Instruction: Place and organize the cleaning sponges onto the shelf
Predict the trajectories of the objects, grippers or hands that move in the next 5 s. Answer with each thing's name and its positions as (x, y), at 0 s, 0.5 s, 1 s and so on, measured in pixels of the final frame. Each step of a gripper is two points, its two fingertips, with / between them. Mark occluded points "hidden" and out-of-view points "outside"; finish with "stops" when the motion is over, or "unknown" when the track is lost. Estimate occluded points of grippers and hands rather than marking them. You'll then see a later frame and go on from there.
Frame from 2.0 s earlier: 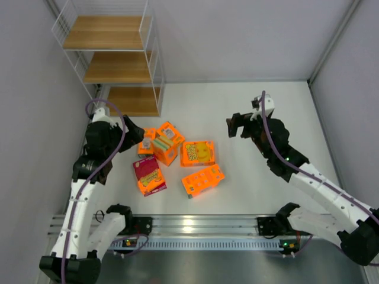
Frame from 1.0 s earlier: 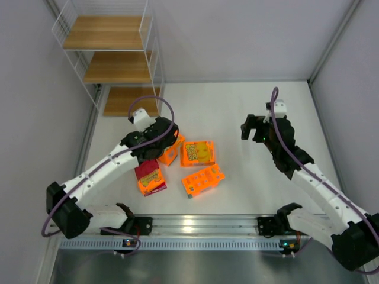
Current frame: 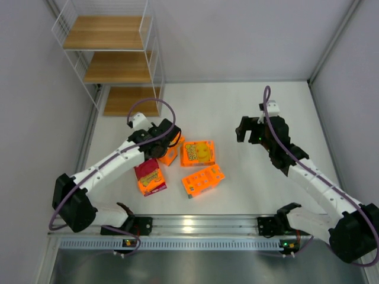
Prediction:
striped sponge multipack in orange wrap: (165, 150) (165, 150) (163, 136) (145, 102) (131, 61) (105, 14) (84, 12) (86, 24) (81, 28) (75, 29) (75, 26)
robot's left gripper: (152, 147)/(159, 141) (153, 144)/(153, 144) (153, 124)/(153, 124) (133, 93)/(133, 93) (120, 53)/(120, 53) (82, 9)/(82, 9) (61, 12)/(61, 12) (69, 27)/(69, 27) (62, 36)/(62, 36) (58, 39)/(58, 39) (56, 50)/(80, 49)
robot's right gripper: (237, 129)/(256, 128) (226, 133)/(243, 129) (215, 132)/(229, 124) (207, 111)/(220, 100) (205, 107)/(218, 97) (205, 101)/(219, 92) (206, 102)/(221, 93) (204, 105)/(220, 96) (202, 104)/(218, 95) (202, 103)/(217, 94) (201, 106)/(215, 97)

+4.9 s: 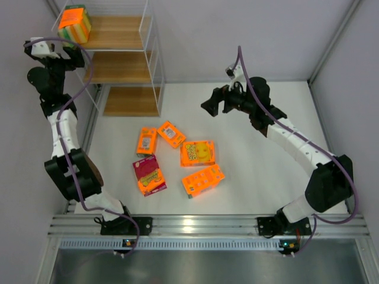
striped sponge multipack in orange wrap: (203, 181) (203, 181) (203, 181) (203, 181) (203, 181) (206, 171) (220, 142) (217, 159) (216, 167) (223, 164) (229, 162)
orange Scrub Daddy box with yellow sponge: (198, 153) (198, 153) (198, 153) (198, 153) (198, 153) (198, 151) (198, 146) stops
robot's left gripper: (53, 44)/(78, 43) (65, 69)/(92, 68) (155, 144)/(169, 141) (169, 163)/(185, 161) (167, 169)/(183, 167) (167, 170)/(183, 168) (166, 164)/(182, 162) (161, 161)/(178, 159) (159, 164)/(177, 161) (161, 157)/(178, 155) (197, 149)/(218, 151)
robot's right gripper: (201, 105)/(215, 96) (207, 111)/(222, 103) (221, 150)/(236, 149) (216, 169)/(227, 169) (216, 170)/(222, 170) (216, 170)/(216, 170) (229, 131)/(229, 131) (212, 160)/(212, 160) (200, 165)/(202, 165) (199, 155)/(215, 153) (256, 127)/(275, 134)

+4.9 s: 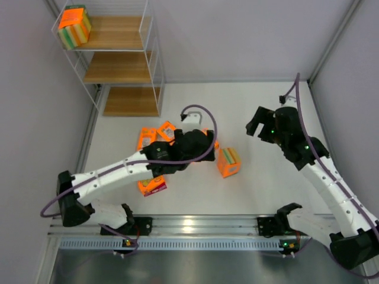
striped sponge multipack in orange wrap: (229, 162) (229, 162) (229, 162) (224, 159) (210, 134) (159, 57) (102, 6) (101, 19) (102, 29) (104, 27) (109, 24)
robot's left gripper: (193, 148)/(213, 149) (214, 149)/(232, 149) (216, 154)/(228, 153) (217, 152)/(218, 152) (201, 123)/(201, 123) (147, 49)/(147, 49) (76, 2)/(76, 2) (86, 27)/(86, 27) (87, 37)/(87, 37) (90, 40)/(90, 40) (84, 44)/(107, 46)
robot's right gripper: (249, 125)/(268, 131) (255, 137)/(273, 143) (256, 137)/(274, 143) (256, 137)/(275, 143) (255, 136)/(273, 143) (246, 120)/(262, 128) (236, 114)/(251, 120) (235, 115)/(250, 121) stops

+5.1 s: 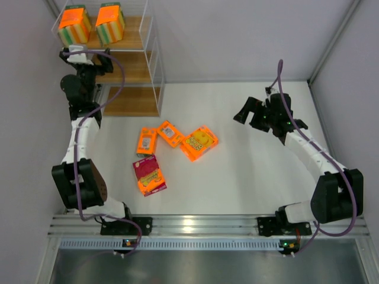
robot's left gripper: (84, 46)/(107, 48) (78, 65)/(98, 61) (127, 158)/(138, 149) (132, 173)/(144, 162) (128, 178)/(135, 171) (127, 180)/(133, 172) (131, 177)/(132, 176) (134, 172)/(135, 170) (137, 172)/(140, 169) (136, 175)/(140, 172) (135, 174)/(138, 172)
robot's right gripper: (234, 118)/(250, 123) (225, 123)/(241, 124) (204, 150)/(221, 145) (184, 162)/(199, 156) (173, 168)/(188, 161) (172, 167)/(188, 159) (174, 165)/(190, 158) (164, 167)/(178, 159) (161, 170)/(174, 164) (158, 165)/(171, 160) (159, 166)/(172, 161)

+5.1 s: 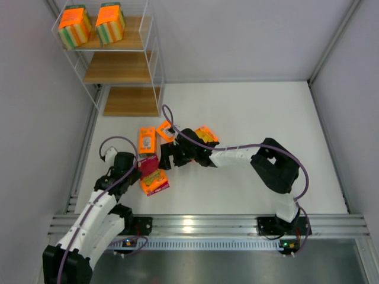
pink and orange Scrub Mommy box: (152, 175) (152, 176) (157, 176) (173, 175) (174, 175) (174, 175) (174, 175) (174, 174) (158, 143) (127, 93) (119, 82)
robot's left gripper: (136, 174)/(139, 172) (139, 177)/(140, 176) (142, 176)/(144, 175) (162, 171)/(165, 170) (157, 168)/(160, 167) (155, 173)/(160, 172) (158, 175)/(162, 173) (160, 175)/(161, 175) (159, 148)/(159, 148) (113, 97)/(113, 97) (106, 87)/(106, 87)
robot's right gripper: (159, 166)/(173, 161) (161, 166)/(175, 161) (161, 163)/(175, 159) (185, 147)/(200, 147) (187, 149)/(202, 149) (187, 150)/(202, 150) (187, 151)/(202, 151) (187, 152)/(202, 152) (192, 145)/(208, 146) (221, 107)/(237, 109) (221, 111)/(237, 114)

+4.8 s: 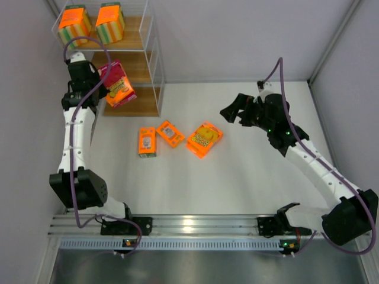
pink and orange Scrub Mommy box: (117, 84) (122, 79) (107, 73) (110, 76) (114, 74) (116, 73) (115, 72) (114, 72) (114, 71) (112, 71) (109, 70)
robot's left gripper: (102, 90)/(102, 90) (110, 87)/(110, 87) (94, 85)/(94, 85) (101, 89)/(101, 89) (102, 82)/(103, 79) (98, 89)/(107, 75) (120, 91)/(136, 84) (115, 96)/(130, 89) (113, 86)/(126, 80) (110, 90)/(124, 83) (98, 87)/(110, 81)
robot's right gripper: (221, 111)/(238, 113) (220, 113)/(237, 115) (220, 118)/(235, 121) (220, 119)/(235, 122) (220, 118)/(235, 122) (220, 119)/(235, 122) (219, 123)/(235, 126) stops

